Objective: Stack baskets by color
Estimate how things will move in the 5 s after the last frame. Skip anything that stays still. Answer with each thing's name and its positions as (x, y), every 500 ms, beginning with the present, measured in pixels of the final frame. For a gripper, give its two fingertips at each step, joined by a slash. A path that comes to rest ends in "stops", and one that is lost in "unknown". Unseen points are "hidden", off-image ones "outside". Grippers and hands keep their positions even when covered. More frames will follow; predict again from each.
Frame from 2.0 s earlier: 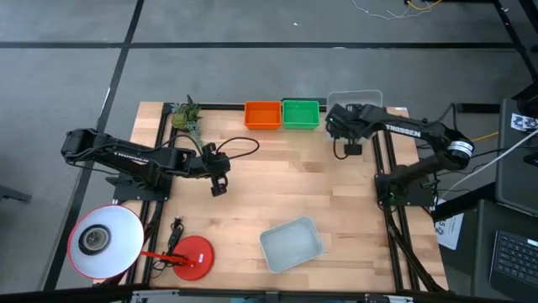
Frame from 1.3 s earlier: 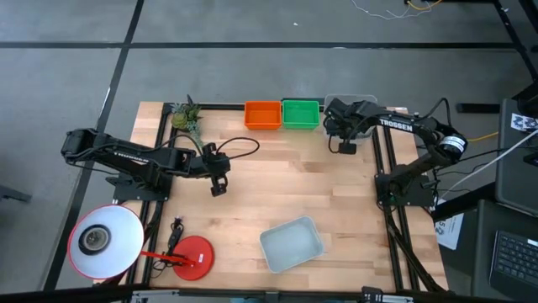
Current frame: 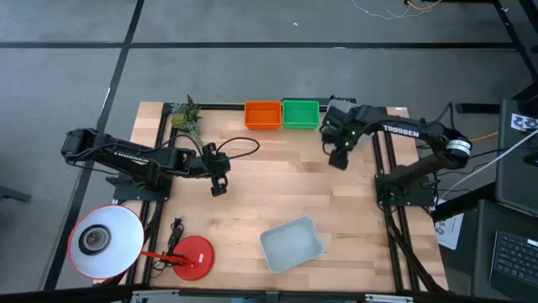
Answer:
grey basket: (291, 244) (291, 244) (291, 244) (296, 241) (312, 188) (336, 128) (348, 112) (348, 115) (345, 117) stops
robot's right gripper: (334, 160)/(336, 154) (302, 199)/(299, 191) (294, 223)/(291, 215) (293, 222)/(292, 217) (319, 175)/(319, 174) (358, 108)/(358, 108) (371, 98)/(371, 98) (360, 102)/(361, 101) (362, 104)/(363, 100) (358, 105)/(360, 101) (355, 106)/(356, 102)

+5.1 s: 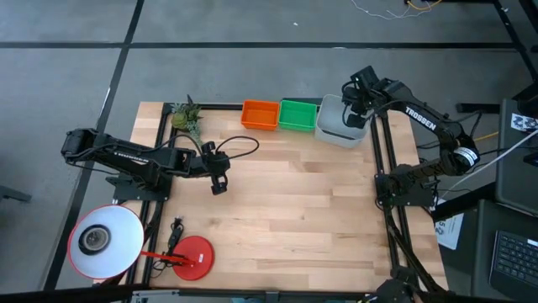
clear plastic container: (341, 125) (341, 125) (341, 128) (339, 132) (338, 135) (338, 136) (339, 138) (339, 138) (347, 127) (350, 117) (350, 117)
grey basket: (343, 119) (343, 119) (342, 123) (341, 127) (340, 131) (340, 134) (340, 136) (340, 136) (347, 127) (350, 117) (350, 117)
robot's right gripper: (354, 106)/(355, 103) (354, 105)/(354, 104) (356, 108)/(356, 108) (355, 113)/(355, 113) (353, 115)/(353, 115) (352, 120)/(352, 120) (353, 122)/(355, 117) (323, 161)/(324, 158) (336, 149)/(338, 145) (346, 135)/(348, 131) (342, 142)/(344, 139)

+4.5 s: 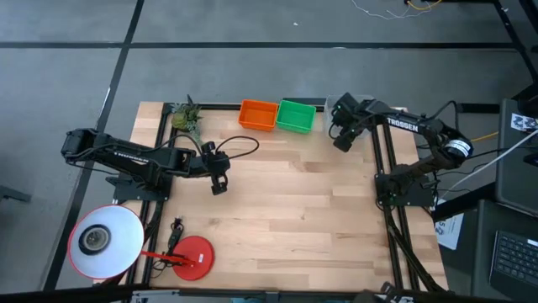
robot's left gripper: (231, 167)/(231, 167) (231, 167)/(231, 167) (231, 166)/(231, 166) (232, 166)/(232, 166) (231, 166)/(231, 166) (231, 166)/(231, 166) (232, 166)/(232, 166) (246, 165)/(247, 165) (253, 158)/(253, 158) (254, 158)/(254, 158) (255, 153)/(255, 153)
robot's right gripper: (346, 135)/(348, 131) (342, 142)/(344, 139) (323, 159)/(324, 156) (297, 143)/(297, 139) (297, 137)/(297, 133) (298, 131)/(299, 127) (304, 142)/(304, 138) (320, 147)/(321, 143) (329, 180)/(329, 176) (329, 181)/(328, 176) (340, 180)/(340, 175)

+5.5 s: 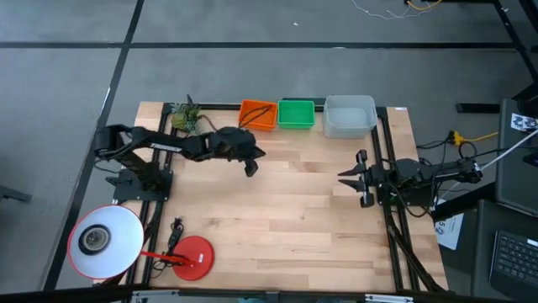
robot's left gripper: (264, 153)/(264, 153) (275, 136)/(275, 136) (265, 127)/(265, 127) (261, 125)/(261, 125) (261, 125)/(261, 125) (246, 143)/(246, 143) (229, 163)/(230, 163) (221, 171)/(221, 171) (218, 178)/(218, 178) stops

